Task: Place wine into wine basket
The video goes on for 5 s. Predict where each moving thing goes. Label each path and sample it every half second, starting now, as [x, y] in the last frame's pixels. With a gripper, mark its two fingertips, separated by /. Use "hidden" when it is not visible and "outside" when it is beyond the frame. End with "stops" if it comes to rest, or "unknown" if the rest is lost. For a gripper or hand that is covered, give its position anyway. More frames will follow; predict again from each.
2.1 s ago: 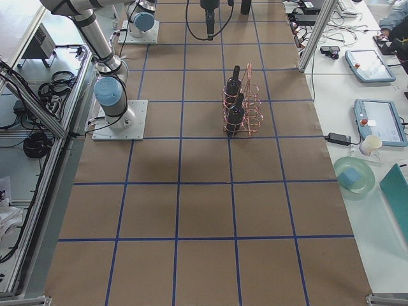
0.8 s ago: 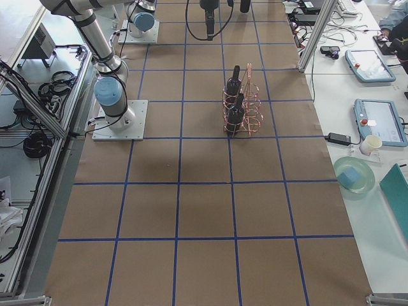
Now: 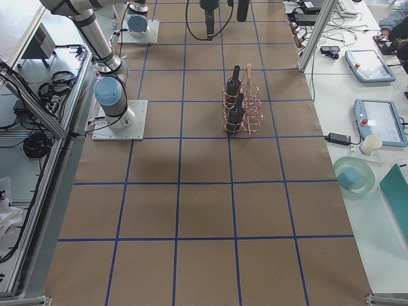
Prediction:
dark wine bottle: [243, 4] [236, 14] [229, 24] [222, 33] [220, 36] [218, 38] stops
robot's left gripper: outside [235, 2]/[237, 5] [225, 18]/[226, 21] [222, 18]/[223, 22] [220, 21]/[221, 24] [218, 23]/[218, 26] [217, 20]/[218, 26] [217, 9]/[220, 18] outside outside outside
robot's right gripper: [209, 29]/[210, 42] [209, 29]/[210, 42] [209, 29]/[210, 42] [209, 29]/[210, 42] [209, 29]/[210, 42] [209, 29]/[210, 42] [209, 29]/[210, 42] [209, 29]/[210, 42] [209, 29]/[209, 42] [207, 27]/[208, 40] [206, 19]/[205, 30]

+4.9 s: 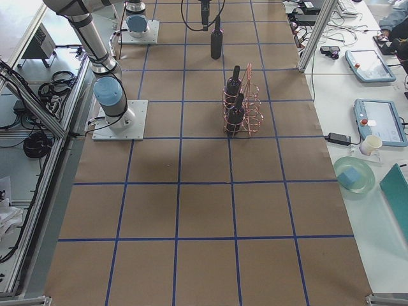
robot's right gripper: [206, 21]/[205, 32] [209, 14]/[208, 24] [214, 13]/[212, 24] [217, 17]/[215, 27] [219, 20]/[217, 30] [219, 22]/[217, 32] [218, 23]/[216, 31] [216, 26]/[215, 30] [215, 18]/[215, 22] [217, 17]/[217, 21] [214, 25]/[214, 30]

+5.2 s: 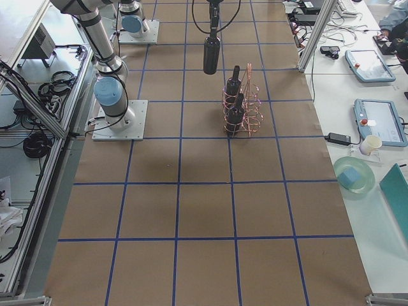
dark wine bottle: [212, 51] [219, 61] [227, 70] [234, 80] [235, 83] [236, 86] [236, 90] [236, 95] [235, 100] stops
robot's right gripper: [212, 31]/[213, 35] [217, 47]/[219, 52] [228, 58]/[229, 63] [234, 62]/[235, 67] [234, 65]/[235, 70] [235, 67]/[237, 72] [236, 70]/[238, 75] [235, 75]/[237, 80] [235, 81]/[236, 86] [234, 86]/[235, 91] [233, 88]/[233, 93]

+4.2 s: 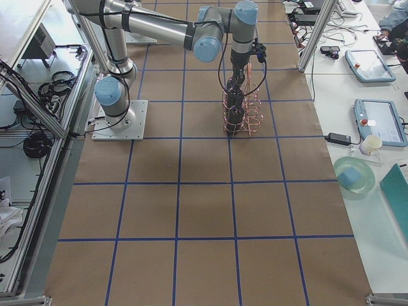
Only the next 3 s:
robot's right gripper: [235, 84]/[236, 89] [233, 87]/[234, 93] [233, 87]/[234, 93] [236, 67]/[235, 81] [221, 36]/[222, 49] [214, 24]/[215, 37] [211, 26]/[212, 39]

